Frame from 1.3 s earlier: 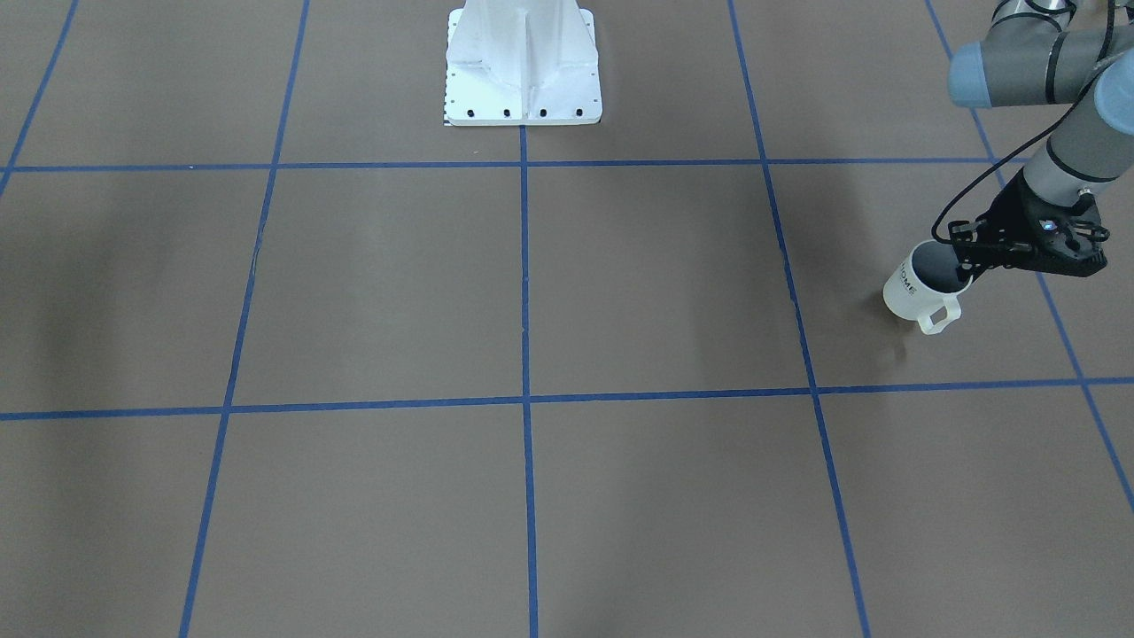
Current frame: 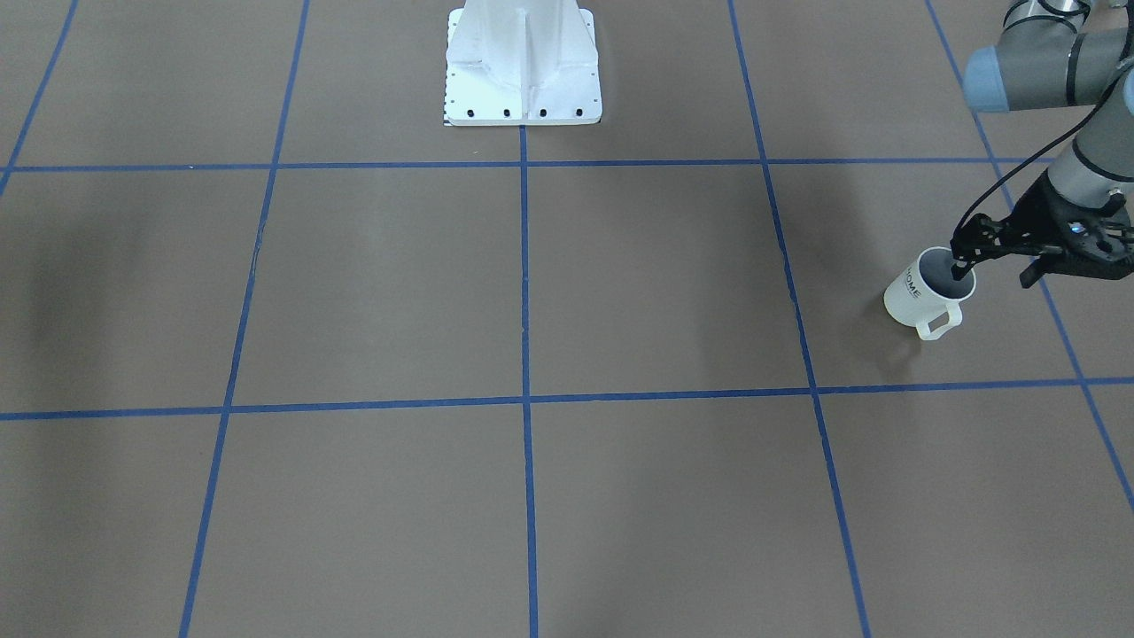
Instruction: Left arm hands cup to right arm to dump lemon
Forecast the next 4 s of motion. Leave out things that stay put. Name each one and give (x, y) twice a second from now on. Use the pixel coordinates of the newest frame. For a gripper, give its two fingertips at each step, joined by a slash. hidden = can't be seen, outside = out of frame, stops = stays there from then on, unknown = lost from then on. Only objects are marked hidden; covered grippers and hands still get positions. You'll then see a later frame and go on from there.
robot's left gripper: (1019, 285)/(958, 278) outside/(1097, 256) outside outside stops

